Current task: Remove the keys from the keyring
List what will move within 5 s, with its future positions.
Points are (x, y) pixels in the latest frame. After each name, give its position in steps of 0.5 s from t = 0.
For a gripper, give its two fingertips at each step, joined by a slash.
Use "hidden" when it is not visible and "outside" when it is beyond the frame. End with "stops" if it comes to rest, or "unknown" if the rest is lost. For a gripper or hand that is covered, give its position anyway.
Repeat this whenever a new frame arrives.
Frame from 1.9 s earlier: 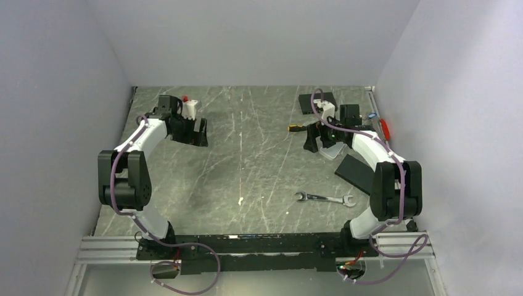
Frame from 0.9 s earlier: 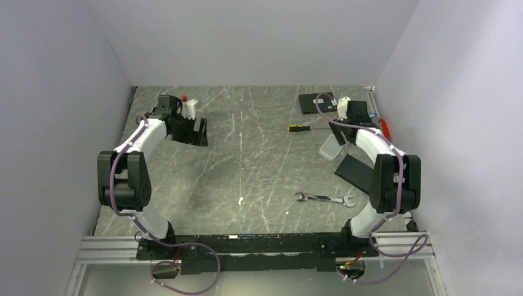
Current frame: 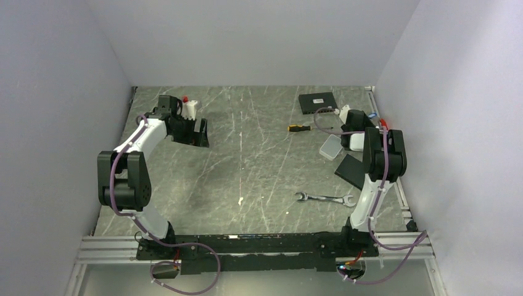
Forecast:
metal keyring plate with red handle: (379, 130) (379, 130) (379, 129) (378, 128) (376, 132) (359, 124) hidden (288, 101) (259, 121) (254, 126) (255, 130)
key with blue tag: (372, 116) (372, 116) (371, 114) (367, 114) (366, 115) hidden hidden (279, 92) (250, 114) hidden hidden
robot's left gripper: (190, 142)/(208, 145) (190, 142)/(208, 145) (190, 142)/(208, 145) (191, 141)/(208, 144) (191, 141)/(209, 144) (192, 140)/(210, 143) (196, 138)/(213, 141) (200, 125)/(216, 130) (222, 122)/(237, 134) (230, 127)/(242, 145) (242, 134)/(243, 138)
robot's right gripper: (365, 136)/(377, 128) (376, 135)/(385, 129) (377, 132)/(381, 129) (378, 131)/(380, 128) (367, 130)/(370, 127) (357, 110)/(358, 108) (321, 89)/(322, 87) (293, 91)/(294, 90) (269, 110)/(270, 110) (266, 117)/(266, 118) (263, 125)/(263, 126)

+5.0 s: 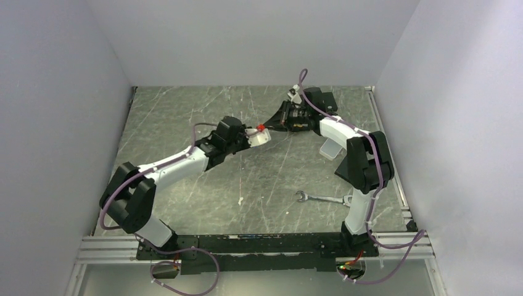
metal keyring plate with red handle: (255, 131) (256, 135) (258, 141) (260, 149) (260, 152) (260, 145) (262, 122) (258, 117) (255, 126) (253, 143) (254, 151)
key with blue tag: hidden (253, 153) (259, 159) hidden hidden (261, 159) (258, 141) (254, 142) (254, 148) (244, 166) (241, 171)
robot's left gripper: (243, 136)/(243, 137) (241, 142)/(241, 142) (246, 148)/(246, 148) (249, 157)/(249, 157) (250, 158)/(250, 158) (245, 144)/(246, 152) (222, 114)/(228, 120) (239, 114)/(241, 119) (240, 120)/(240, 120) (248, 137)/(248, 137) (247, 145)/(247, 145)
robot's right gripper: (263, 126)/(263, 127) (265, 120)/(270, 127) (284, 116)/(288, 109) (274, 139)/(275, 131) (264, 145)/(264, 139) (261, 140)/(261, 139) (270, 107)/(270, 107) (261, 107)/(261, 107) (266, 116)/(266, 112) (276, 129)/(277, 117) (264, 148)/(264, 139)

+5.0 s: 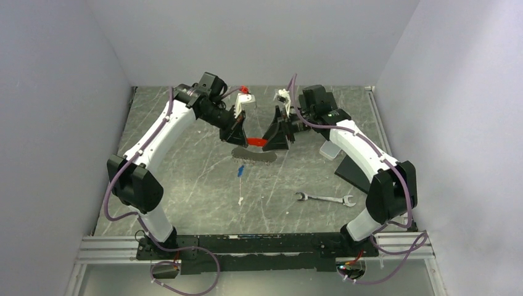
metal keyring plate with red handle: (254, 151) (256, 153) (257, 147) (267, 120) (265, 110) (263, 112) (261, 113) (262, 114) (267, 116) (267, 124) (264, 139)
key with blue tag: (241, 171) (241, 170) (241, 162) (250, 131) (249, 121) (250, 128) (246, 128) (246, 128) (245, 131) (245, 140) (240, 146)
robot's left gripper: (248, 145)/(248, 145) (249, 147)/(249, 147) (243, 130)/(245, 140) (223, 109)/(227, 122) (236, 117)/(237, 129) (246, 117)/(245, 132) (253, 121)/(251, 134) (253, 128)/(252, 130) (252, 129)/(252, 129) (251, 134)/(251, 134) (247, 142)/(247, 142)
robot's right gripper: (262, 148)/(262, 139) (253, 154)/(253, 150) (253, 144)/(253, 143) (262, 113)/(262, 113) (261, 104)/(261, 104) (258, 106)/(258, 106) (257, 107)/(257, 107) (257, 107)/(257, 106) (264, 105)/(264, 105) (263, 118)/(263, 118) (264, 135)/(265, 134)

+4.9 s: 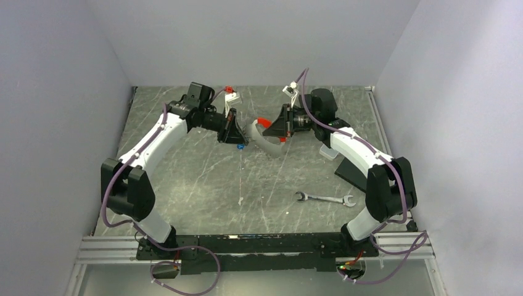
metal keyring plate with red handle: (266, 137) (242, 149) (259, 153) (256, 158) (253, 165) (257, 163) (256, 165) (255, 166) (253, 169) stops
key with blue tag: (240, 146) (239, 146) (241, 150) (245, 158) (250, 166) stops
robot's left gripper: (247, 142)/(247, 142) (248, 142)/(248, 142) (248, 146)/(248, 146) (251, 153)/(251, 153) (255, 158)/(255, 158) stops
robot's right gripper: (263, 133)/(264, 132) (267, 143)/(271, 141) (270, 141)/(274, 135) (273, 143)/(277, 135) (275, 146)/(278, 138) (275, 158)/(277, 155) (272, 160)/(273, 155) (263, 162)/(264, 158) (260, 164)/(261, 160) (261, 161)/(261, 157) (261, 166)/(262, 160)

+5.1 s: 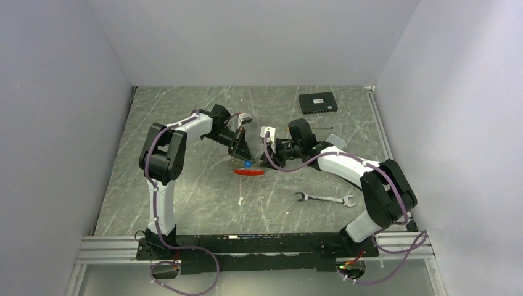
metal keyring plate with red handle: (249, 168) (249, 168) (249, 167) (245, 163) (244, 164) (245, 162) (245, 161) (245, 162) (246, 159) (247, 152) (247, 150)
key with blue tag: (248, 164) (248, 164) (247, 163) (243, 160) (242, 162) (242, 163) (243, 165) (244, 166) (242, 161) (241, 152) (243, 150)
robot's left gripper: (254, 162)/(254, 162) (255, 161)/(255, 161) (254, 161)/(254, 161) (248, 157)/(248, 157) (248, 159)/(248, 159) (248, 161)/(248, 161) (250, 163)/(250, 163) (251, 164)/(251, 164) (248, 161)/(249, 160) (234, 139)/(235, 138) (236, 134)/(236, 137)
robot's right gripper: (259, 165)/(260, 159) (256, 163)/(257, 158) (254, 162)/(255, 160) (253, 157)/(253, 157) (253, 159)/(253, 159) (252, 159)/(252, 159) (253, 158)/(253, 158) (253, 157)/(253, 157) (252, 156)/(252, 156) (250, 142)/(250, 142) (249, 142)/(249, 142)

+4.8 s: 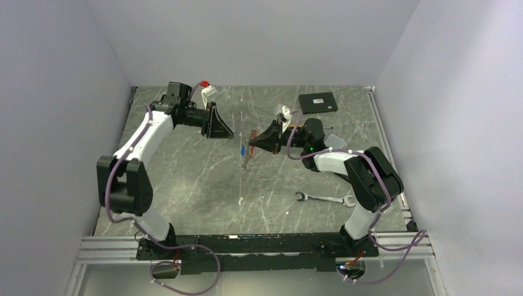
metal keyring plate with red handle: (248, 150) (245, 150) (248, 153) (248, 151) (247, 152) (245, 154) (242, 158) (242, 162) (245, 165) (249, 167) (246, 163)
key with blue tag: (243, 150) (243, 150) (243, 151) (242, 149) (243, 149) (242, 152) (240, 153) (240, 157) stops
robot's left gripper: (233, 134)/(234, 136) (243, 140)/(243, 141) (245, 143)/(245, 145) (244, 143)/(244, 146) (242, 140)/(242, 143) (244, 141)/(244, 144) (245, 145)/(245, 145) (243, 151)/(243, 151) stops
robot's right gripper: (249, 143)/(249, 143) (248, 142)/(248, 142) (247, 143)/(247, 143) (247, 143)/(247, 143) (247, 143)/(247, 143) (247, 143)/(247, 143) (247, 144)/(247, 144) (251, 149)/(251, 144) (249, 156)/(249, 152) (246, 156)/(246, 153) (245, 152)/(245, 152)

